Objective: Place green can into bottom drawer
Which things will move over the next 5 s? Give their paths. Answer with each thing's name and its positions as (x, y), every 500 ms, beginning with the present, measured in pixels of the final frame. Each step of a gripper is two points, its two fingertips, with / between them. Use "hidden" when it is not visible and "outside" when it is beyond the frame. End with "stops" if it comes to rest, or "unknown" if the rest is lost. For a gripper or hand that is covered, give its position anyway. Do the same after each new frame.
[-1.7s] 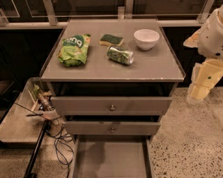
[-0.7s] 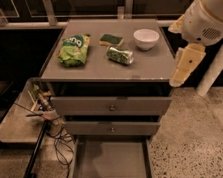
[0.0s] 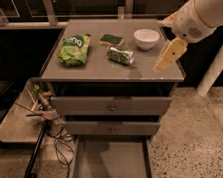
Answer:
robot gripper: (156, 71)/(161, 23) (151, 69)/(155, 21) (144, 67)/(148, 21) (137, 66)/(141, 23) (133, 67)/(137, 27) (126, 67)/(131, 30) (119, 67)/(125, 34) (115, 68)/(123, 39) (111, 72)/(121, 43) (112, 71)/(121, 45) (112, 68)/(120, 50)

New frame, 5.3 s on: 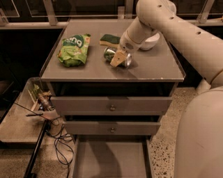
green soda can: (118, 57) (118, 57) (118, 56) (121, 55) (132, 51) (143, 53) (149, 61) (149, 68) (146, 71) (145, 83) (143, 95)
robot gripper: (113, 66)/(120, 51) (114, 64)/(119, 52) (114, 63)/(120, 51) (117, 61)/(122, 49) (126, 57)/(133, 44) (137, 58)/(144, 44) (144, 66)/(153, 52) (143, 72)/(152, 59) (140, 74)/(149, 62) (138, 86)/(147, 75) (135, 98)/(145, 87)

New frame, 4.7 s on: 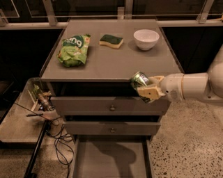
green soda can: (145, 87) (141, 99) (138, 111) (135, 122) (132, 129) (128, 136) (129, 139) (130, 140) (129, 141) (126, 141) (124, 142)
robot gripper: (137, 90)/(147, 79) (134, 102)/(144, 91) (131, 114)/(141, 104) (128, 124)/(138, 114) (126, 132)/(134, 121) (123, 139)/(131, 128) (124, 142)/(131, 131) (125, 143)/(133, 132) (124, 144)/(130, 133) (123, 146)/(127, 134) (121, 148)/(123, 135)

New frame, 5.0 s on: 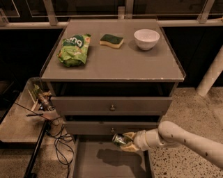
green soda can: (124, 142) (123, 143) (123, 146) (123, 150) (122, 154) (123, 157) (125, 157) (126, 156) (126, 155) (125, 154) (123, 155)
robot gripper: (121, 148)/(123, 135) (120, 149)/(123, 136) (120, 151)/(123, 139) (120, 154)/(124, 143) (119, 158)/(124, 147) (120, 161)/(125, 150) (121, 161)/(126, 151) (122, 160)/(128, 150) (122, 159)/(129, 149) (122, 158)/(128, 149) (120, 159)/(126, 150)

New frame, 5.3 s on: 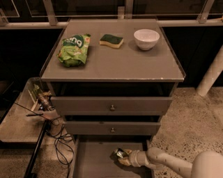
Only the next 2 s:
green soda can: (123, 156) (123, 156) (121, 157) (120, 159) (118, 161)
robot gripper: (119, 160)/(125, 151) (119, 160)/(125, 151) (118, 163)/(125, 150) (118, 167)/(126, 149) (117, 172)/(126, 148)

